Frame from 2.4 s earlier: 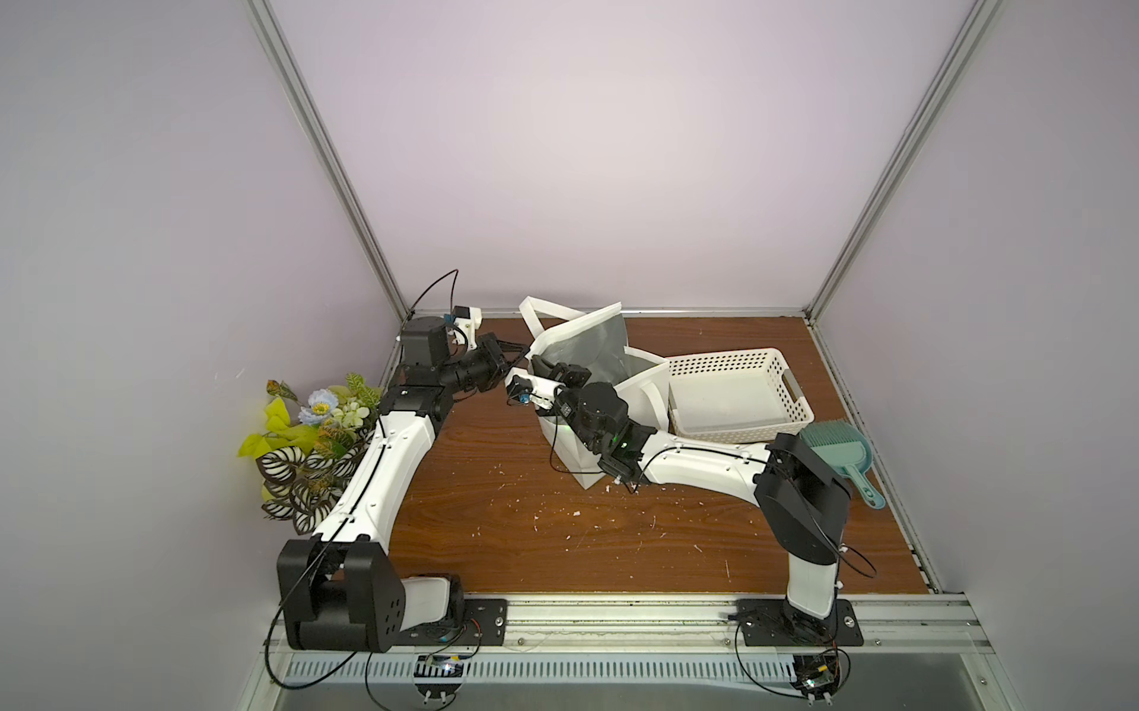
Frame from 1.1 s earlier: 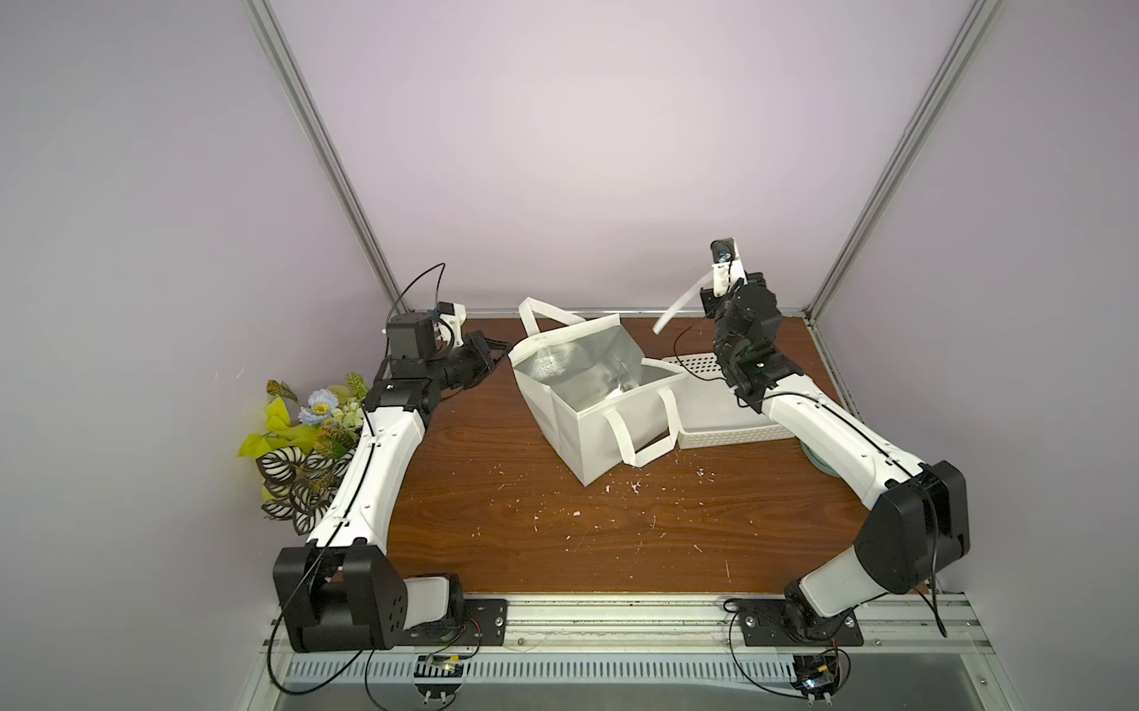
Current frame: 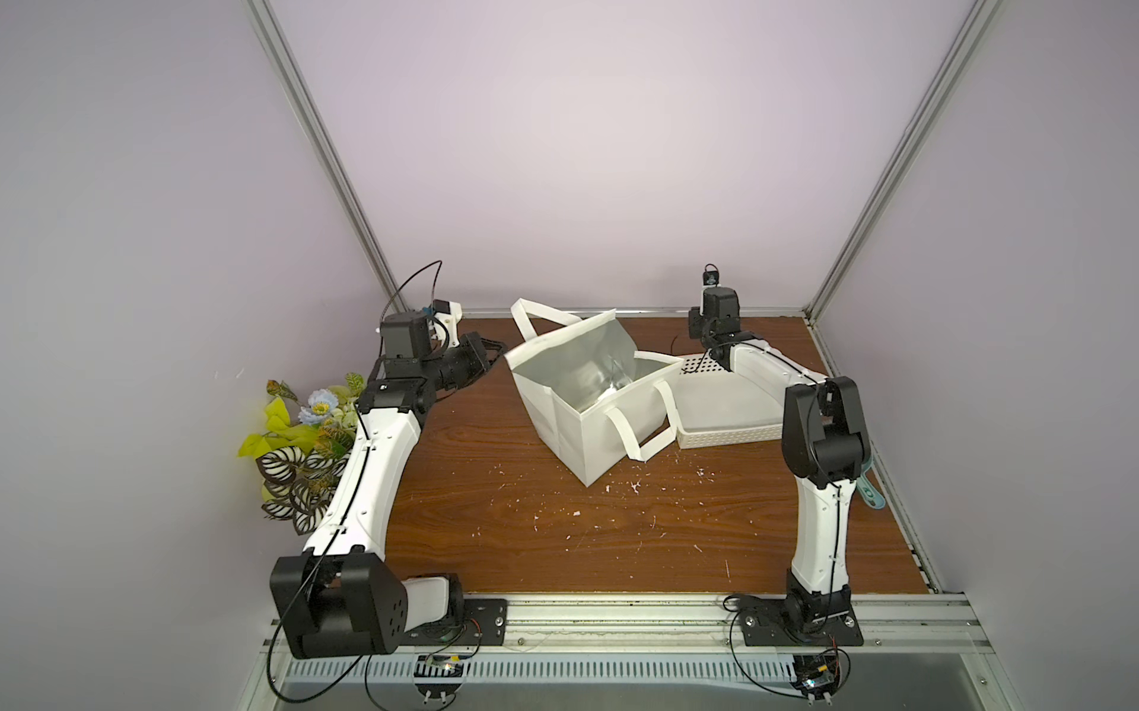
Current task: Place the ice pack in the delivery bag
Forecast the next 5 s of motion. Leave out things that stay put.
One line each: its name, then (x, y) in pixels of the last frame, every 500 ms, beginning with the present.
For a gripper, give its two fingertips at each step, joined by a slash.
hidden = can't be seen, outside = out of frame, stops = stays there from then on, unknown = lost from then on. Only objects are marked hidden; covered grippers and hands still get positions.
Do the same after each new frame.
robot's left gripper: (502, 347)/(504, 345) (490, 349)/(507, 338) (491, 370)/(516, 366) (492, 402)/(518, 400) (491, 381)/(515, 375) (530, 389)/(551, 388) (534, 395)/(552, 396) (536, 395)/(556, 401) (501, 372)/(533, 381) (504, 351)/(527, 361) (527, 355)/(537, 362)
robot's right gripper: (700, 310)/(719, 308) (701, 289)/(741, 285) (667, 350)/(698, 334) (655, 384)/(684, 359) (610, 446)/(637, 416) (581, 437)/(608, 408) (572, 422)/(598, 398) (565, 414)/(591, 391) stops

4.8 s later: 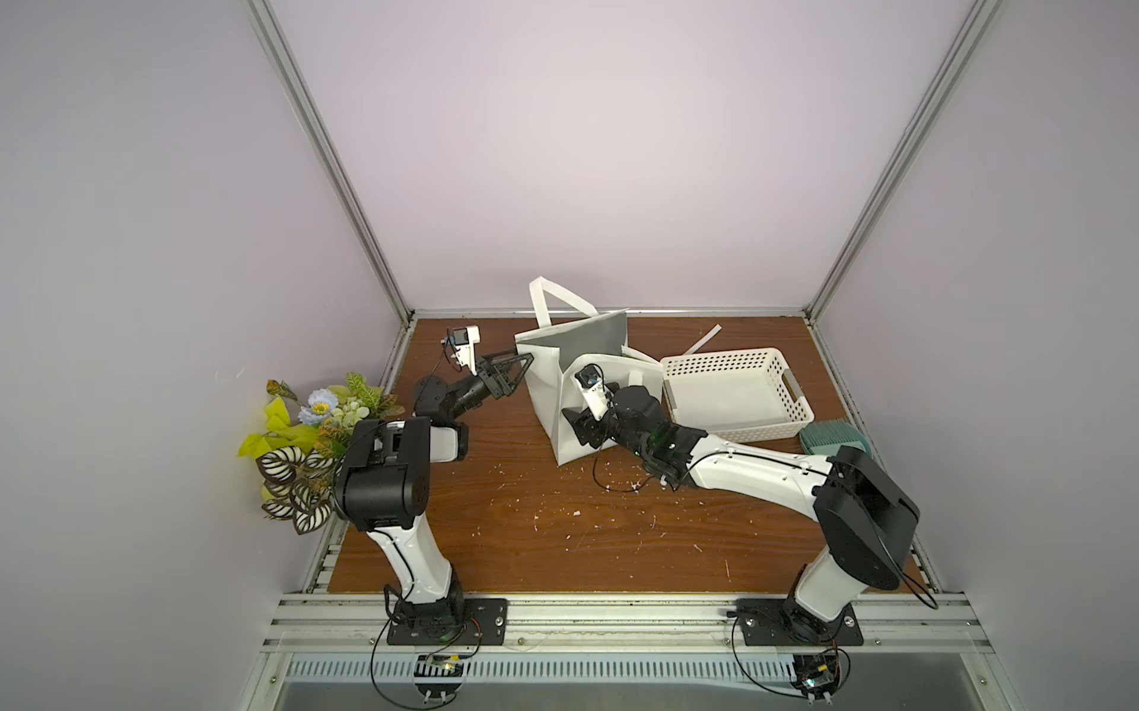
robot's left gripper: (519, 350)/(531, 356) (537, 360)/(545, 369) (538, 361)/(549, 376) (548, 366)/(562, 378) (548, 369)/(563, 379) (553, 373)/(564, 380) (564, 372)/(577, 382) (569, 378)/(574, 381) stops
robot's right gripper: (564, 411)/(589, 389) (559, 408)/(584, 387) (554, 404)/(579, 383) (554, 405)/(579, 383) (554, 404)/(579, 383) (558, 415)/(583, 392) (569, 425)/(593, 404) (572, 418)/(596, 397) (578, 359)/(602, 343) (558, 316)/(581, 302) (569, 346)/(589, 333)

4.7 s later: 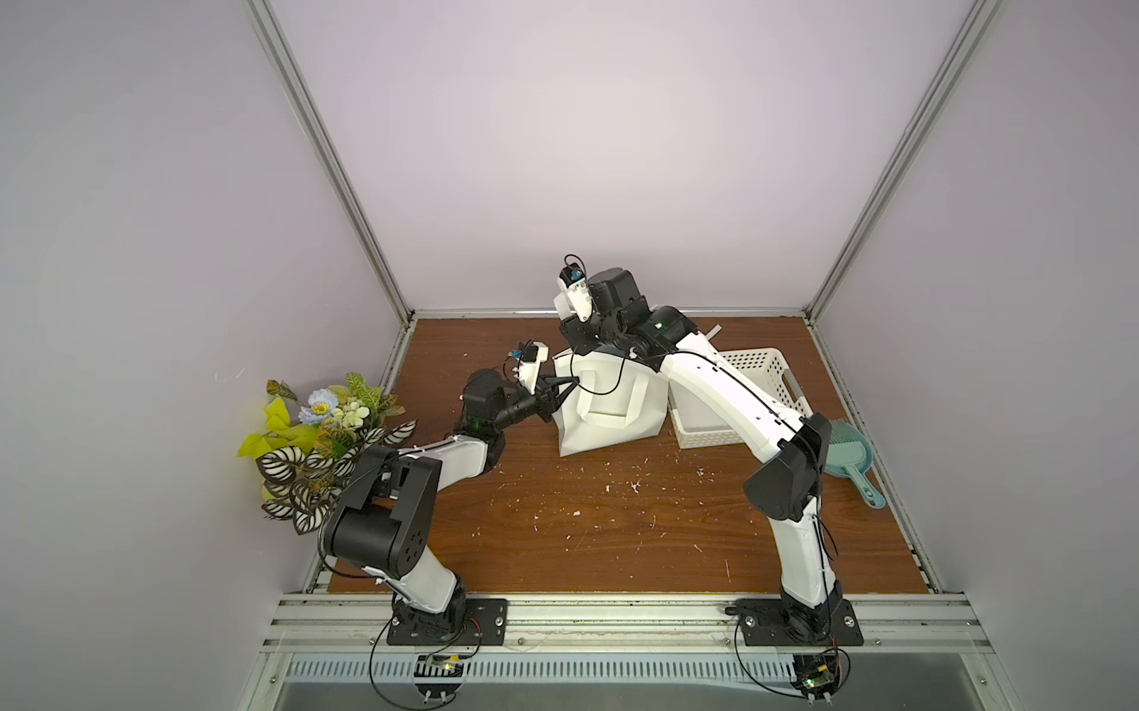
robot's right gripper: (561, 327)/(582, 313) (573, 350)/(593, 336) (578, 355)/(600, 340) (576, 365)/(594, 351) (571, 370)/(591, 356) (574, 344)/(595, 328) (568, 344)/(582, 333) (572, 354)/(586, 343) (570, 358)/(587, 345) stops

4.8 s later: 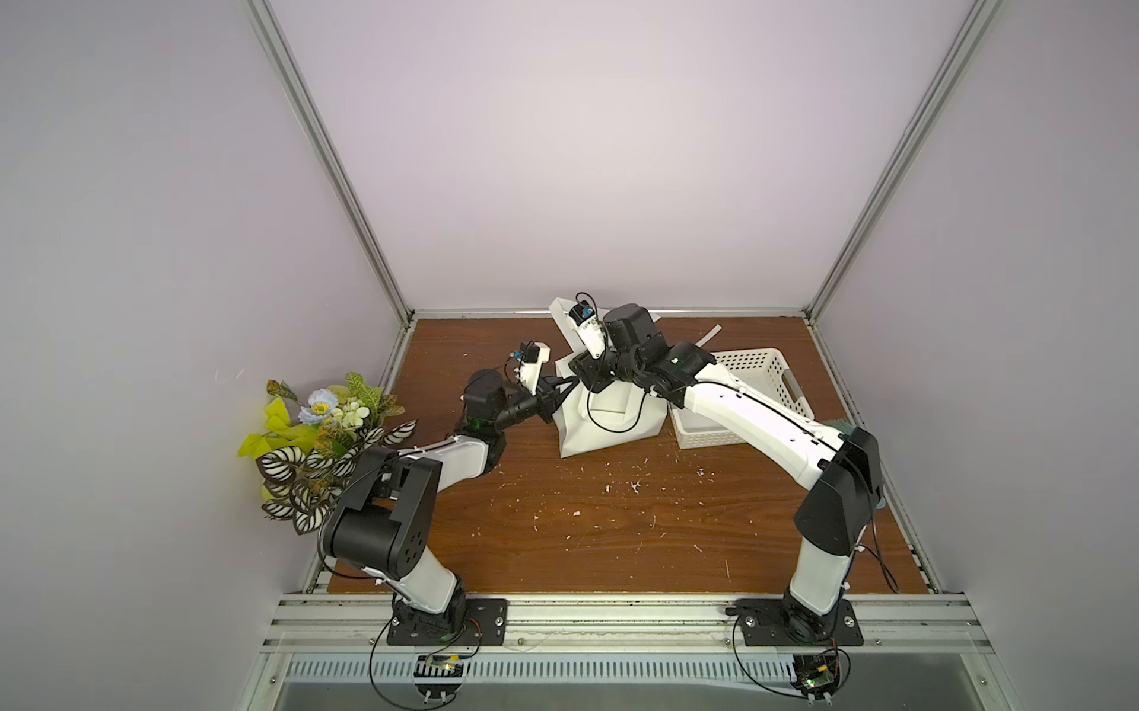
robot's right gripper: (569, 365)/(586, 352) (563, 368)/(580, 355) (561, 365)/(581, 351) (605, 365)/(637, 341) (635, 381)/(666, 359) (590, 342)/(615, 323) (577, 318)/(588, 308) (577, 364)/(588, 347) (576, 360)/(582, 332) (574, 357)/(576, 334) (572, 376)/(572, 356)

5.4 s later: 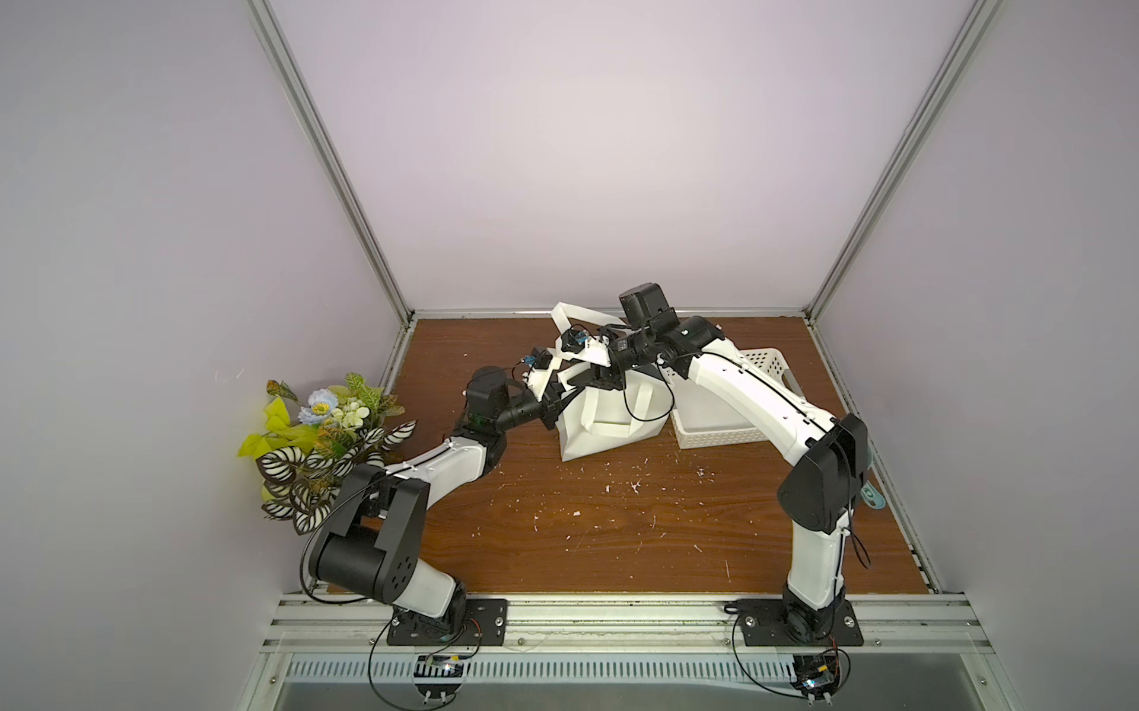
robot's right gripper: (568, 382)/(567, 361) (564, 375)/(564, 349) (573, 366)/(573, 343) (572, 379)/(572, 361) (566, 386)/(566, 370) (565, 391)/(565, 377) (564, 387)/(564, 381) (568, 398)/(571, 365) (611, 369)/(627, 333) (614, 350)/(634, 329) (616, 400)/(621, 392)

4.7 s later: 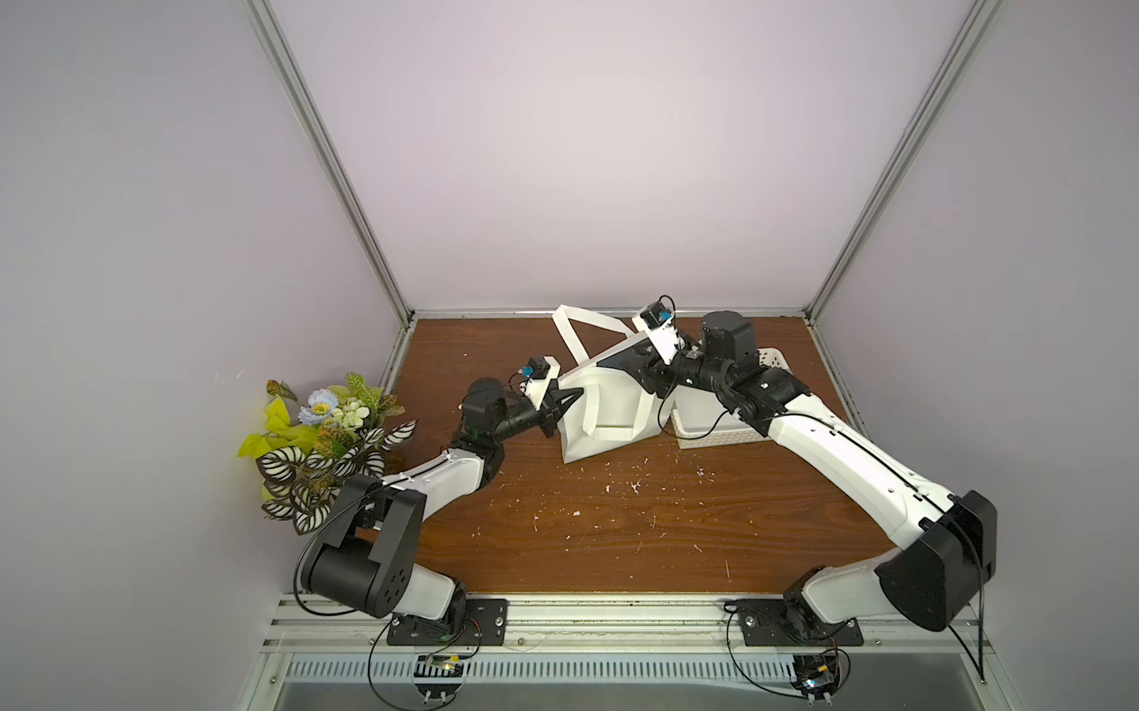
robot's right gripper: (619, 364)/(633, 349) (623, 392)/(627, 387) (624, 383)/(628, 378) (618, 378)/(622, 374) (613, 366)/(617, 362) (618, 335)/(623, 329) (593, 311)/(599, 305) (599, 356)/(603, 352) (595, 379)/(599, 374) (591, 375)/(595, 370) (580, 382)/(585, 376)

